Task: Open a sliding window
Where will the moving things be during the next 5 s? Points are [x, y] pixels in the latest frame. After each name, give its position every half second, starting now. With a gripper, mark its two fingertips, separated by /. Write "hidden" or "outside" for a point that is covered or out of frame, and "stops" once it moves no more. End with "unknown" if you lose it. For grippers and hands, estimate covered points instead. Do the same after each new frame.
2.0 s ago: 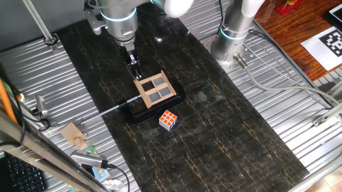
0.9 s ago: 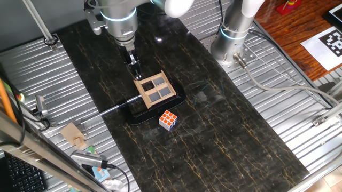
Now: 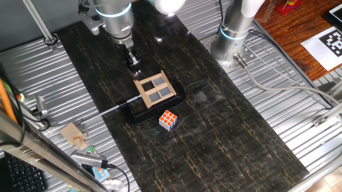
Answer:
gripper: [136, 75]/[128, 67] [133, 72]/[131, 70] [133, 71]/[133, 71] [138, 76]/[138, 76] [140, 78]/[140, 78] stops

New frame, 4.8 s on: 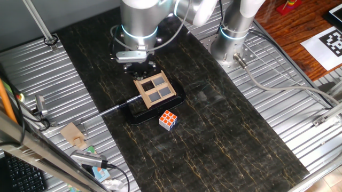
gripper: [139, 79]/[139, 79] [140, 79]/[140, 79] [144, 82]/[144, 82] [149, 85]/[149, 85] [155, 86]/[155, 86] [159, 88]/[159, 88] [160, 89]/[160, 89] [159, 91]/[159, 91] stops

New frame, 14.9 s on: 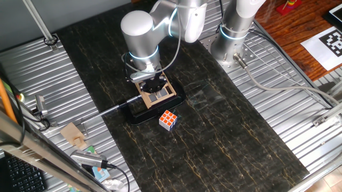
gripper: [156, 95]/[156, 95] [156, 94]/[156, 94] [157, 94]/[157, 94] [157, 94]/[157, 94] [157, 94]/[157, 94] [156, 94]/[156, 94] [155, 95]/[155, 95] [154, 95]/[154, 95] [158, 92]/[158, 92] [163, 91]/[163, 91] [166, 91]/[166, 91]

